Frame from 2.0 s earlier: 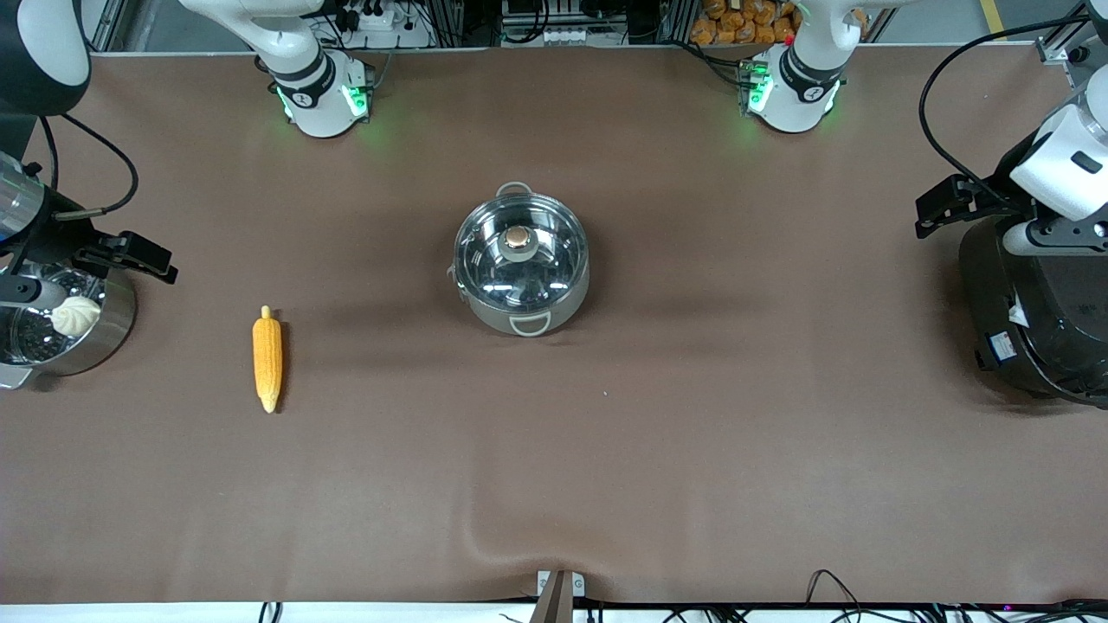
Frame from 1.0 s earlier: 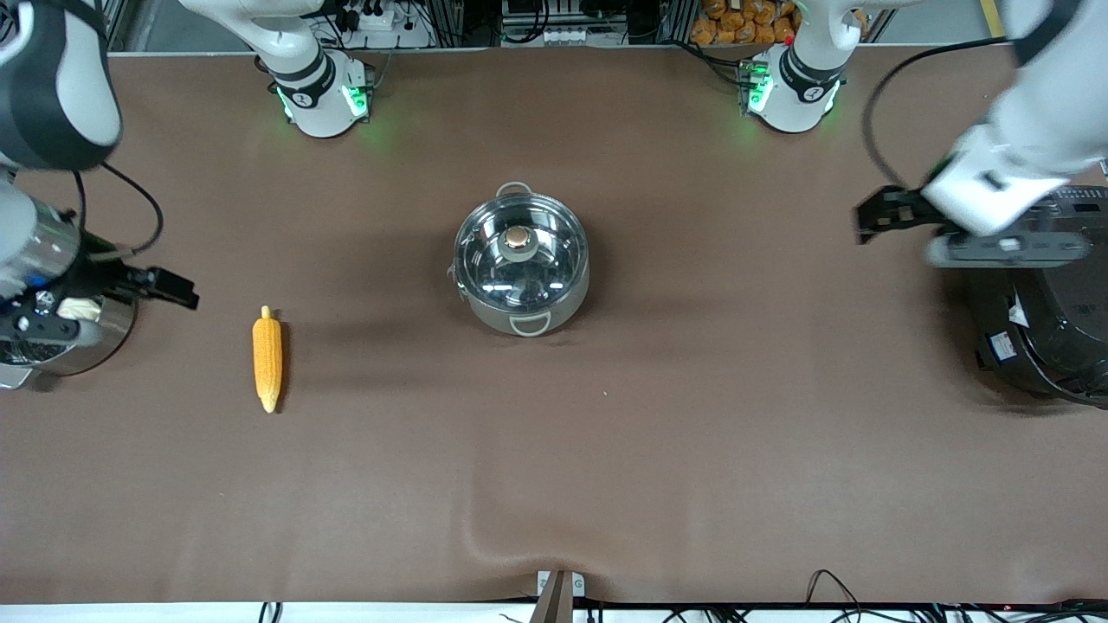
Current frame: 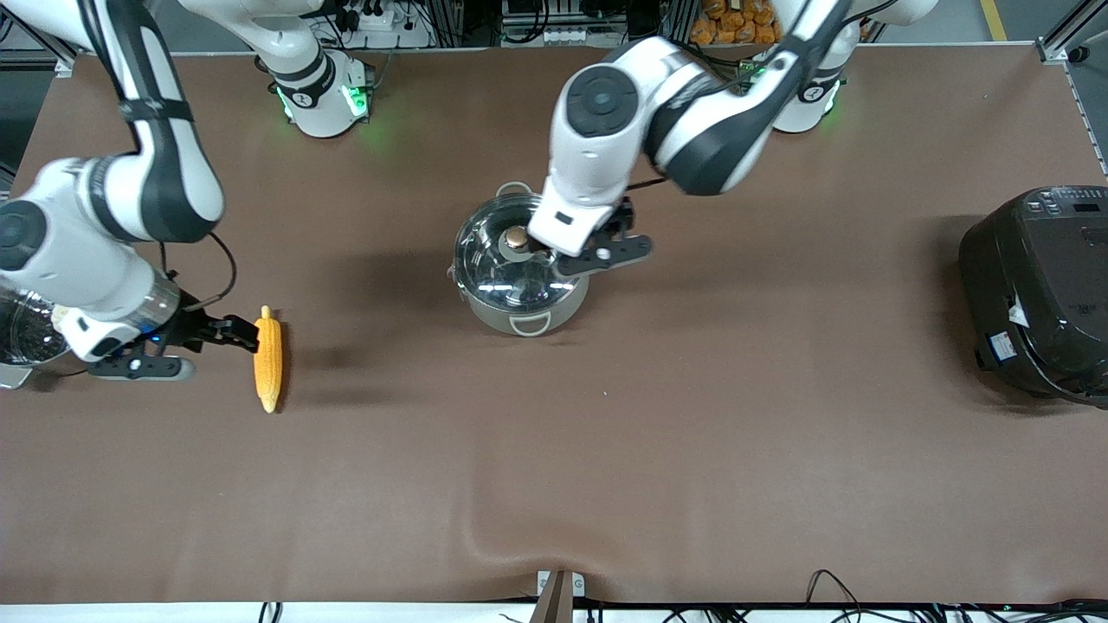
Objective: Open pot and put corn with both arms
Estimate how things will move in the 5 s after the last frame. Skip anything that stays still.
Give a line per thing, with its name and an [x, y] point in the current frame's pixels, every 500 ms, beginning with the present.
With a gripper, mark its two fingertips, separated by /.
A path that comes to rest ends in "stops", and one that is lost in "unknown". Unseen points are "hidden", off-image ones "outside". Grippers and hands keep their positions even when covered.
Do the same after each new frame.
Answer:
yellow corn cob: [267, 360] [267, 360] [267, 360] [267, 360] [271, 360] [270, 360] [302, 343] [340, 323] [396, 300] [460, 276] [505, 265]
glass pot lid with knob: [519, 249] [519, 249] [519, 249] [519, 249] [519, 249] [525, 248] [608, 267] [703, 289] [744, 300] [760, 307] [772, 305]
robot's left gripper: [546, 252]/[600, 238] [503, 250]/[553, 234] [495, 252]/[540, 237] [496, 249]/[534, 235] [505, 248]/[530, 239] [509, 246]/[533, 237] [564, 236]/[591, 223] [683, 280]/[713, 266] [772, 314]/[801, 304] stops
robot's right gripper: [201, 347]/[253, 348] [210, 370]/[258, 364] [220, 372]/[267, 365] [245, 369]/[289, 361] [259, 370]/[288, 364] [264, 371]/[281, 366] [260, 370]/[276, 366] [314, 341]/[331, 340] [403, 298]/[421, 298] [466, 269]/[485, 271] [493, 273]/[511, 275]

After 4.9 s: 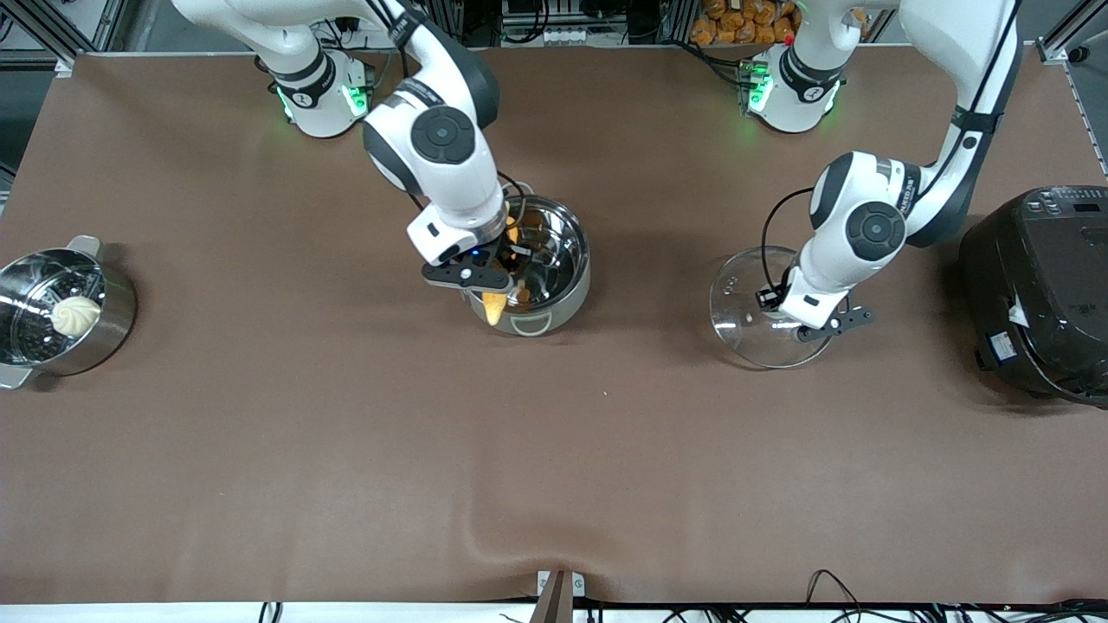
yellow corn cob: [502, 267] [516, 260] [526, 253] stops
robot's left gripper: [767, 307]/[790, 300] [767, 303]/[790, 297] [772, 303]/[793, 296] [767, 307]/[801, 296] [786, 322]/[832, 306] [821, 322]/[875, 304] [839, 319]/[898, 307] [840, 319]/[901, 308] [844, 314]/[906, 304] [869, 298]/[935, 286] [894, 271]/[967, 263]
robot's right gripper: [489, 273]/[507, 276] [507, 267]/[525, 269] [517, 257]/[534, 259] [507, 254]/[546, 259] [487, 267]/[537, 275] [336, 274]/[394, 285] [202, 286]/[262, 295] [112, 278]/[174, 283] [80, 275]/[144, 278] [89, 264]/[152, 266] [103, 249]/[165, 252]

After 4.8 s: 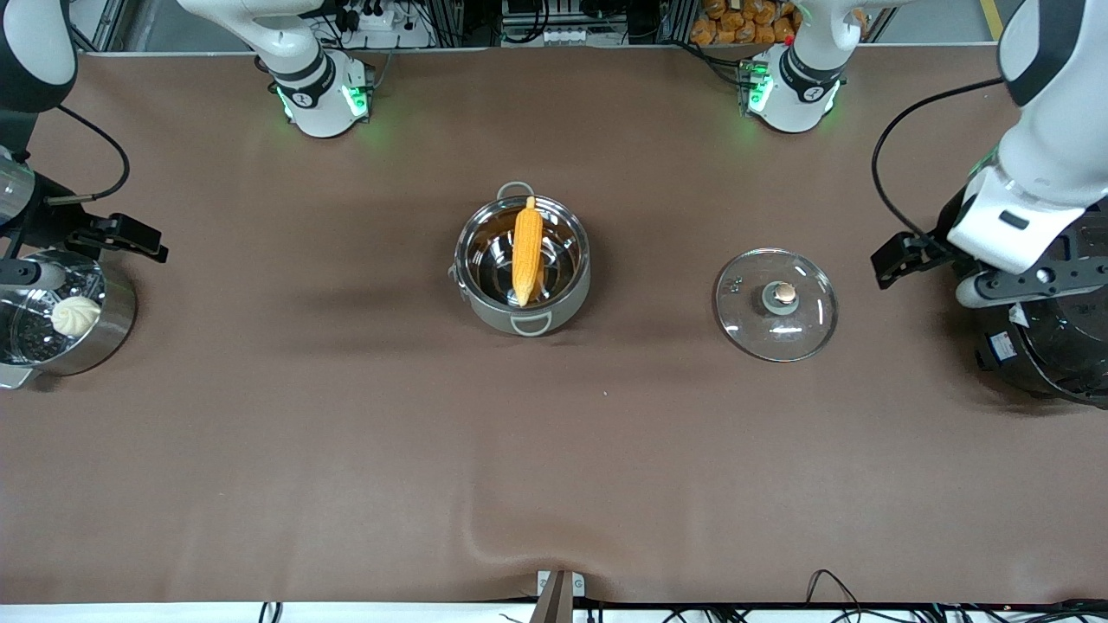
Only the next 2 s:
robot's left gripper: [883, 284]/[953, 274] [904, 254]/[979, 247] [927, 246]/[1003, 242] [921, 232]/[997, 228] [921, 225]/[996, 221]
robot's right gripper: [101, 254]/[163, 256] [105, 242]/[167, 244] [98, 232]/[160, 234] stops

